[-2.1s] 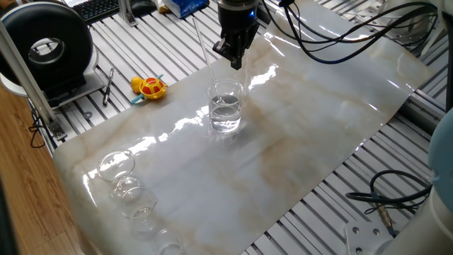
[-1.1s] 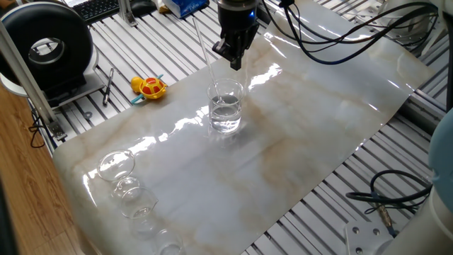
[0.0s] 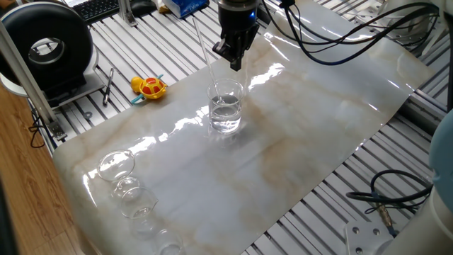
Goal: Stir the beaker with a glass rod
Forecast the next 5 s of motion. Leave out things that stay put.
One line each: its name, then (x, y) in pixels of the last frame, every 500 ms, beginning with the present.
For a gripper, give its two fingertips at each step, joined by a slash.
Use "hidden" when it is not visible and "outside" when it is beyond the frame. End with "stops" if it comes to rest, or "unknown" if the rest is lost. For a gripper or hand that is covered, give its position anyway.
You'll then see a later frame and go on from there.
gripper: (233, 69)/(236, 66) (233, 69)/(236, 66) (229, 70)/(237, 64) (226, 68)/(236, 61) (225, 67)/(236, 61) (223, 65)/(233, 59) (217, 62)/(229, 53) (209, 59)/(223, 49) (214, 57)/(229, 46) (210, 54)/(224, 43) (217, 48)/(231, 37)

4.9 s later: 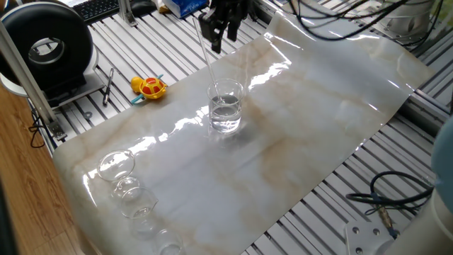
gripper: (215, 50)/(230, 38) (220, 40)/(234, 29) (218, 40)/(232, 29) (212, 46)/(226, 35) (209, 39)/(223, 28) (197, 34)/(211, 23) (205, 32)/(219, 21) (205, 31)/(219, 20) (203, 28)/(217, 18) (196, 26)/(209, 15) (193, 26)/(206, 15)

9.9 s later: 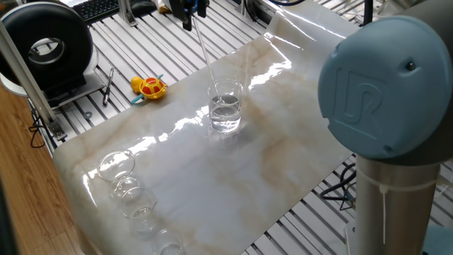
gripper: (186, 28)/(200, 16) (183, 28)/(197, 16) (179, 28)/(192, 16) (178, 28)/(191, 16) (178, 29)/(191, 17) (177, 31)/(191, 19) (178, 31)/(191, 20) (181, 32)/(193, 21) (180, 32)/(193, 22) (178, 30)/(190, 19) (178, 28)/(191, 16)

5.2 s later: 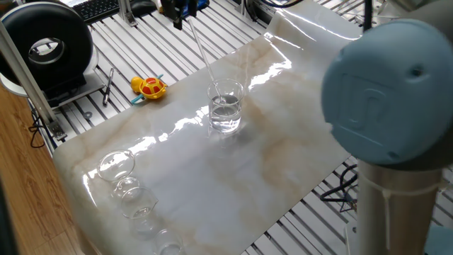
gripper: (177, 27)/(190, 15) (165, 24)/(178, 12) (166, 23)/(179, 11) (167, 24)/(180, 12) (175, 29)/(189, 17) (179, 35)/(193, 24) (183, 37)/(197, 27) (179, 33)/(192, 21) (177, 30)/(191, 19) (171, 29)/(184, 18) (176, 33)/(190, 23)

